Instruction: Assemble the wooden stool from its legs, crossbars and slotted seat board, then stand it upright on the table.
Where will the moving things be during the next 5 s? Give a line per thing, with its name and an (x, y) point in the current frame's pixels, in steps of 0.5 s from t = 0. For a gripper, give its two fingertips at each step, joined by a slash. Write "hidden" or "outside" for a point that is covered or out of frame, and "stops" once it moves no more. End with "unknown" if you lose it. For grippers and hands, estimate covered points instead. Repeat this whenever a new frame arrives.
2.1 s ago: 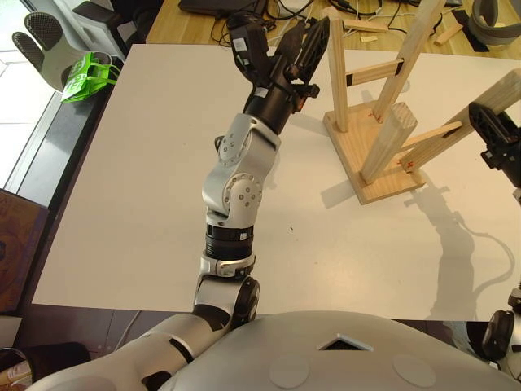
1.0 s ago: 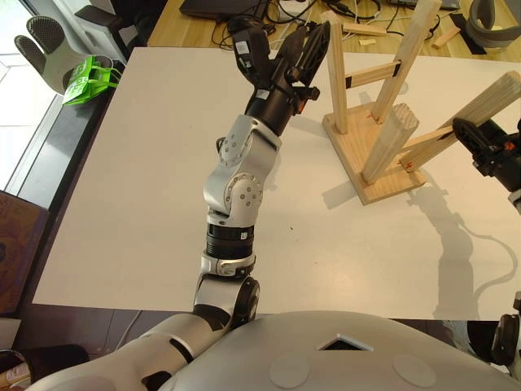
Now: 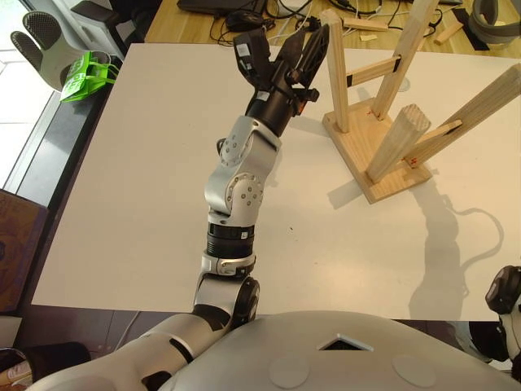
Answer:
wooden stool: (399, 109) (399, 109) (399, 109) (394, 109) (385, 108) (386, 108) (388, 108) (394, 108) (418, 104) (419, 98) (421, 104)
left gripper: (304, 29)/(328, 24) (303, 29)/(326, 25) (302, 31)/(325, 27) (300, 32)/(323, 27) (298, 32)/(322, 27) (299, 33)/(322, 29) (283, 32)/(306, 27) (218, 28)/(238, 17) (207, 35)/(226, 22) (214, 38)/(233, 26) (219, 38)/(238, 24)
right gripper: outside (437, 79)/(440, 75) (447, 81)/(450, 77) outside (504, 39)/(509, 34) outside (494, 18)/(499, 14) (424, 17)/(429, 16) (437, 102)/(441, 98) outside (440, 103)/(444, 99)

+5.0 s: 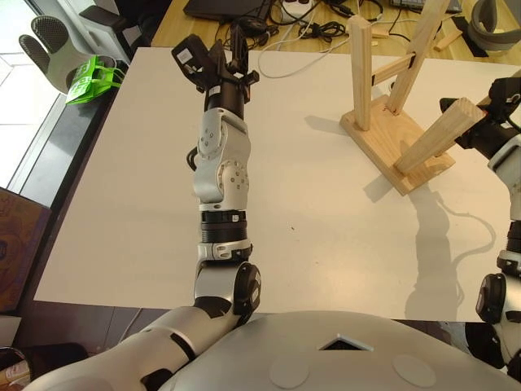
wooden stool: (421, 104) (422, 98) (423, 95) (423, 92) (423, 92) (430, 106) (445, 134) (449, 138) stops
left gripper: (219, 38)/(238, 24) (222, 40)/(240, 26) (223, 39)/(242, 25) (225, 37)/(245, 24) (225, 36)/(245, 23) (224, 40)/(244, 29) (221, 48)/(238, 37) (235, 54)/(254, 47) (269, 74)/(290, 75) (306, 140)/(314, 142) (322, 159)/(327, 161)
right gripper: (440, 103)/(444, 99) outside (437, 90)/(441, 86) (471, 0)/(477, 0) (385, 22)/(391, 22) (405, 61)/(411, 58) (500, 69)/(506, 67) outside outside (501, 226)/(506, 222) (485, 207)/(489, 203)

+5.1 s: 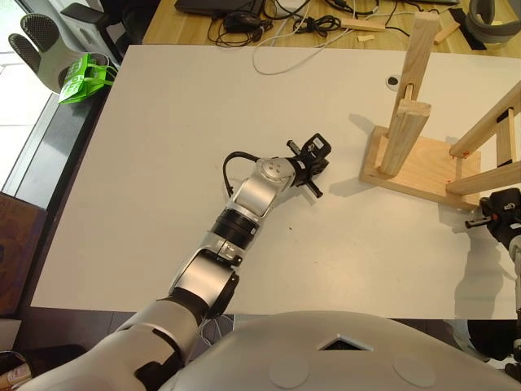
wooden stool: (448, 138) (444, 137) (438, 134) (433, 132) (420, 139) (410, 142) (407, 143) (401, 145) (389, 131) (387, 123) (385, 119)
left gripper: (324, 160)/(329, 163) (339, 165)/(344, 167) (343, 166)/(347, 168) (344, 165)/(348, 167) (334, 173)/(337, 175) (327, 172)/(329, 174) (324, 173)/(326, 175) (319, 180)/(321, 182) (306, 174)/(308, 177) (301, 170)/(303, 172) (295, 164)/(297, 167)
right gripper: (480, 202)/(484, 199) (473, 209)/(476, 206) (466, 208)/(470, 205) (460, 207)/(464, 203) (451, 209)/(454, 205) (442, 211)/(444, 207) (439, 213)/(441, 209) (438, 214)/(440, 210) (431, 212)/(433, 208) (430, 211)/(433, 207) (429, 207)/(432, 203)

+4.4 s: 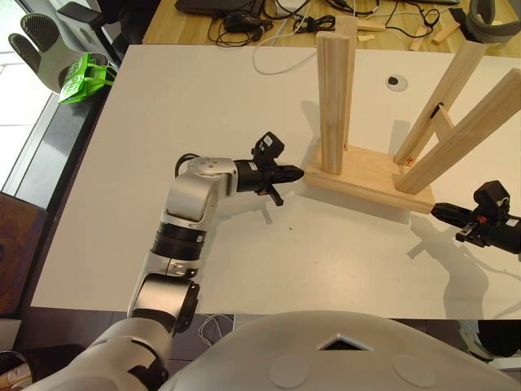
wooden stool: (388, 124) (385, 120) (383, 116) (379, 112) (377, 112) (373, 124) (375, 130) (380, 136) stops
left gripper: (302, 171)/(304, 173) (296, 165)/(298, 168) (291, 159)/(292, 162) (286, 151)/(287, 154) (283, 147)/(285, 151) (281, 141)/(283, 145) (283, 136)/(285, 139) (285, 136)/(287, 140) (280, 155)/(283, 159) (288, 163)/(291, 167) (292, 167)/(295, 171)
right gripper: (431, 212)/(433, 208) (429, 208)/(432, 204) (428, 204)/(431, 200) (424, 195)/(427, 192) (422, 195)/(425, 192) (424, 191)/(426, 188) (430, 197)/(432, 194) (436, 212)/(438, 208) (427, 226)/(430, 222) (417, 221)/(419, 218) (408, 221)/(410, 218)

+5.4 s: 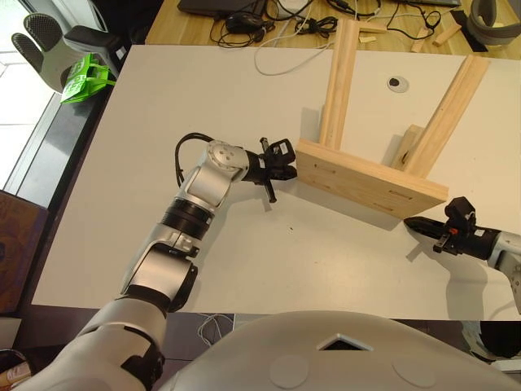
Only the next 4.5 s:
wooden stool: (383, 138) (380, 138) (379, 138) (372, 122) (370, 109) (368, 98) (365, 89) (361, 81) (347, 89) (357, 93)
left gripper: (295, 169)/(297, 173) (292, 172)/(295, 176) (289, 173)/(291, 177) (280, 162)/(283, 166) (275, 148)/(277, 152) (270, 130)/(272, 134) (262, 109)/(265, 113) (253, 86)/(256, 90) (246, 47)/(252, 50) (240, 62)/(248, 64)
right gripper: (403, 222)/(405, 218) (401, 220)/(404, 217) (401, 222)/(404, 219) (406, 211)/(408, 207) (405, 204)/(408, 200) (405, 196)/(408, 191) (408, 179)/(411, 175) (411, 159)/(414, 155) (426, 135)/(430, 130) (450, 116)/(455, 112)

